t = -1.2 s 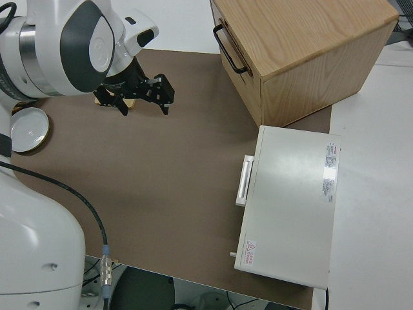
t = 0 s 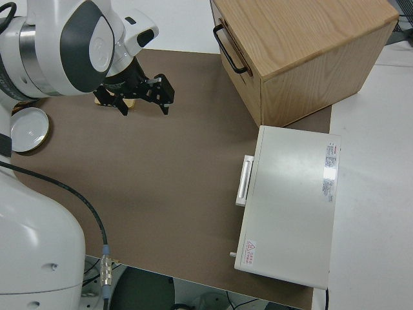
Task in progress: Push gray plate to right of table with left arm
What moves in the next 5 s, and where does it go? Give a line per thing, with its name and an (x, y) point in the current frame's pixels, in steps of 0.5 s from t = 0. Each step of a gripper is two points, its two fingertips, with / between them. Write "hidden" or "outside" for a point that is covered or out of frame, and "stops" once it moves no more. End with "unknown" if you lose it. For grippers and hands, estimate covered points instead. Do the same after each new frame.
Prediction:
gray plate: (28, 130) (28, 130) (28, 130) (28, 130) (28, 130) (28, 130) (27, 130) (31, 129) (35, 128) (53, 134) (73, 141)
left gripper: outside outside outside outside outside (12, 129)/(14, 128) (8, 131)/(10, 129) (11, 131)/(13, 130) (16, 132)/(17, 130) (33, 140)/(35, 138) (53, 149)/(55, 148)

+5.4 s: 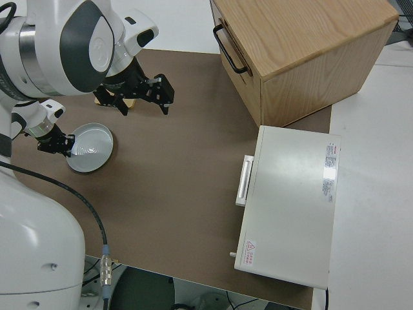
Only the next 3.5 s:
gray plate: (90, 147) (107, 162) (124, 176) (131, 182) stops
left gripper: (68, 157)/(71, 155) (84, 172)/(87, 170) (100, 187)/(103, 185) (97, 188)/(108, 186) (80, 180)/(106, 178) outside outside outside

